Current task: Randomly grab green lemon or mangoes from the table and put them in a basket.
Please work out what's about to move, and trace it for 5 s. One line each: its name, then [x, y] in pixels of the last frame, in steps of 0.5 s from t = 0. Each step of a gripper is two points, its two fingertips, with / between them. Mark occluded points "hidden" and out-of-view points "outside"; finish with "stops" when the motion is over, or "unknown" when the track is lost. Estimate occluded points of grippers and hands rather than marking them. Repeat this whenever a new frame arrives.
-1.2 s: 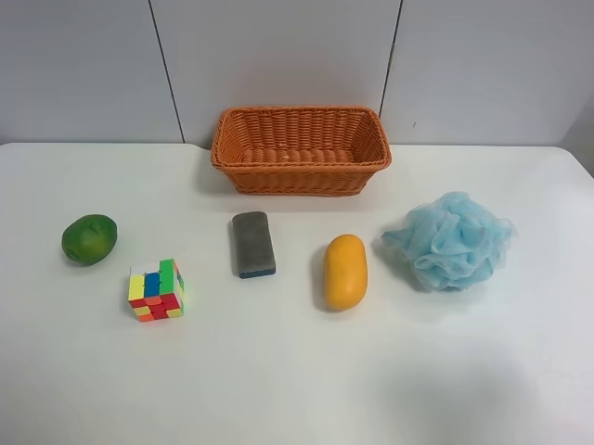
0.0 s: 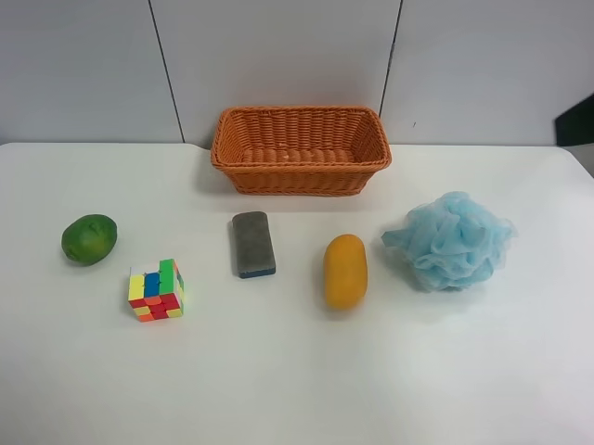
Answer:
yellow mango: [345, 272] [345, 272] [345, 272] [345, 272] [345, 272] [345, 272] [345, 273] [348, 243] [360, 169] [367, 111] [358, 117]
black robot gripper: [558, 145]/[592, 137] [486, 192]/[532, 183] [414, 239]/[469, 228] [342, 286]/[407, 274] [323, 291]/[385, 286] [316, 288]/[372, 286] [317, 285]/[367, 284] [323, 252]/[370, 251] [333, 175]/[382, 176] [340, 116]/[389, 118] [339, 131]/[378, 131]

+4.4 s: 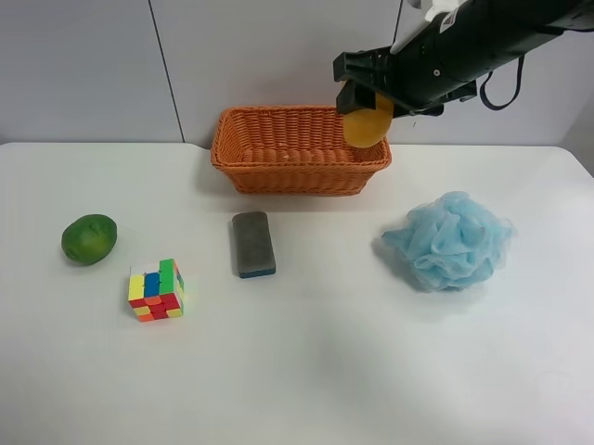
yellow mango: [368, 109] [360, 116] [353, 121] [348, 134] [340, 152] stops
black robot gripper: [341, 113]/[392, 116] [339, 128]/[380, 129] [338, 138]/[372, 138] [335, 136]/[376, 136] [331, 129]/[384, 129] [399, 48]/[482, 39] [495, 40]/[590, 24] outside outside outside outside

